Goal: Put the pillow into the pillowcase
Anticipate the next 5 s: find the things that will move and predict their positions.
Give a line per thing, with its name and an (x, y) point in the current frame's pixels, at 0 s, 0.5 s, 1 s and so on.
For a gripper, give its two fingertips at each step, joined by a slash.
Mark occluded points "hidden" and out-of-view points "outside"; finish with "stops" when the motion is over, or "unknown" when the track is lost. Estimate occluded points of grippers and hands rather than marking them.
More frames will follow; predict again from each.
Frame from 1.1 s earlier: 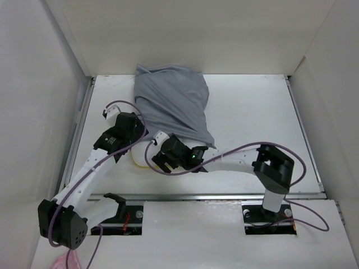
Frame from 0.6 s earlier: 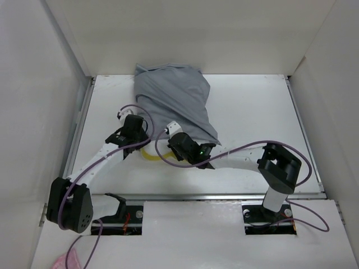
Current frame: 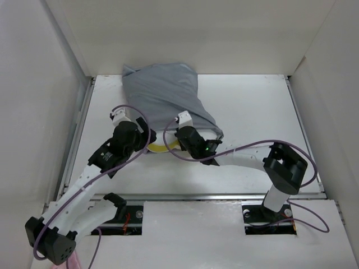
grey pillowcase: (165, 103) (171, 103) (170, 102) (169, 103) (164, 110) (161, 117) (163, 119) (164, 119) (164, 119) (164, 119) (169, 124)
white pillow with yellow edge: (167, 112) (176, 110) (175, 110) (173, 108) (170, 109) (167, 111) (166, 113) (166, 113) (166, 113) (166, 113) hidden
robot's left gripper: (140, 140)/(154, 133) (145, 160)/(162, 154) (160, 151)/(161, 151) (175, 157)/(176, 157) (166, 162)/(169, 162) (169, 150)/(192, 155) (154, 124)/(176, 120) (149, 124)/(170, 119) (143, 120)/(163, 115) (137, 119)/(156, 112) (133, 113)/(153, 106)
robot's right gripper: (183, 136)/(184, 135) (199, 130)/(200, 129) (198, 131)/(199, 131) (192, 124)/(193, 124) (182, 119)/(190, 118) (193, 130)/(210, 124) (195, 149)/(209, 142) (191, 151)/(191, 151) (198, 159)/(204, 154) (171, 147)/(176, 143) (200, 160)/(200, 160)

